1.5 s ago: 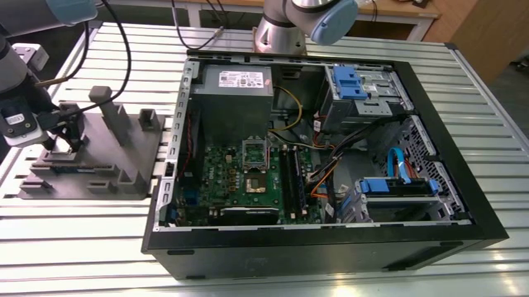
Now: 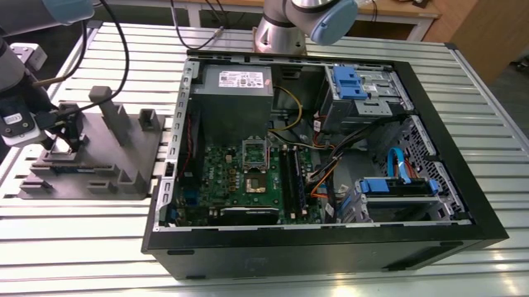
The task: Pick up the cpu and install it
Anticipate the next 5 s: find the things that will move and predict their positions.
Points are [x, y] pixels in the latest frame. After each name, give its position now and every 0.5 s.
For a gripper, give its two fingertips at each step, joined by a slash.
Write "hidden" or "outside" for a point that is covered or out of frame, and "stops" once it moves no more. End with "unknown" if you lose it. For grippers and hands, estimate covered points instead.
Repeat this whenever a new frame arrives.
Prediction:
silver square CPU: [61, 146] [61, 146] [61, 146] [61, 146] [60, 145] [60, 145] [59, 144] [56, 142] [55, 140] stops
gripper: [79, 150]/[56, 151] [79, 150]/[55, 150] [79, 150]/[55, 150] [79, 150]/[55, 150] [77, 151]/[57, 151] [77, 150]/[57, 150] [75, 148]/[55, 149] [73, 146]/[53, 146] stops

